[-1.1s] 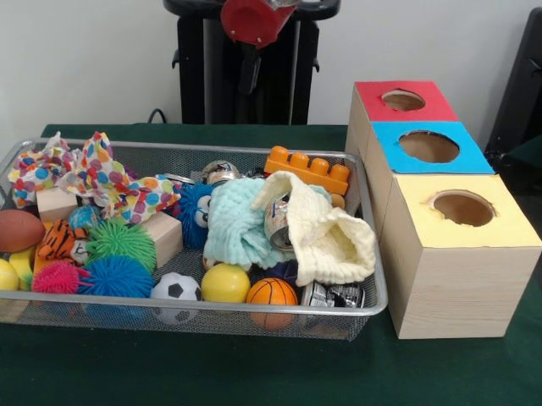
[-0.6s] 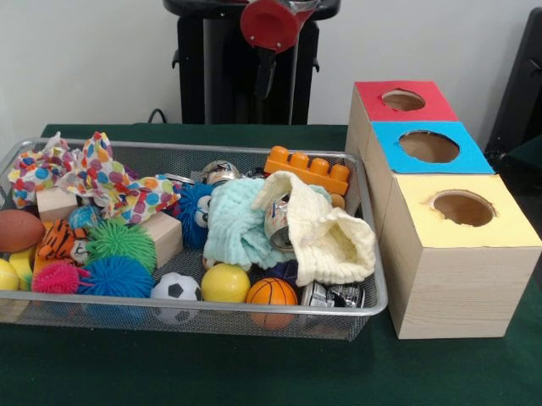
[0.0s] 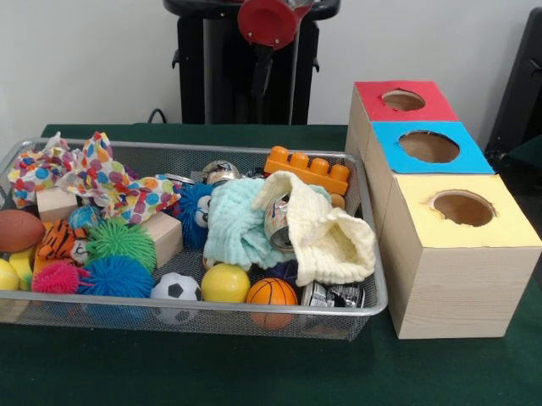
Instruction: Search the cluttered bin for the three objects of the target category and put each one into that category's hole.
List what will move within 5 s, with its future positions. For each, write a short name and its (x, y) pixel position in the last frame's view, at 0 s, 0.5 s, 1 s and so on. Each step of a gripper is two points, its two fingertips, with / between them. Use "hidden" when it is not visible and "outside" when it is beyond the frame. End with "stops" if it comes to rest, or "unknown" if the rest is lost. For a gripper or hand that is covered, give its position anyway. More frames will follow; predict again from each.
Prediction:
gripper: (254, 85)/(254, 85) (209, 85)/(209, 85) (175, 91)/(175, 91) (199, 99)/(199, 99) (204, 102)/(204, 102) (114, 73)/(114, 73) (33, 56)/(33, 56) (31, 60)/(31, 60) (54, 84)/(54, 84) (67, 97)/(67, 97) (74, 99)/(74, 99)

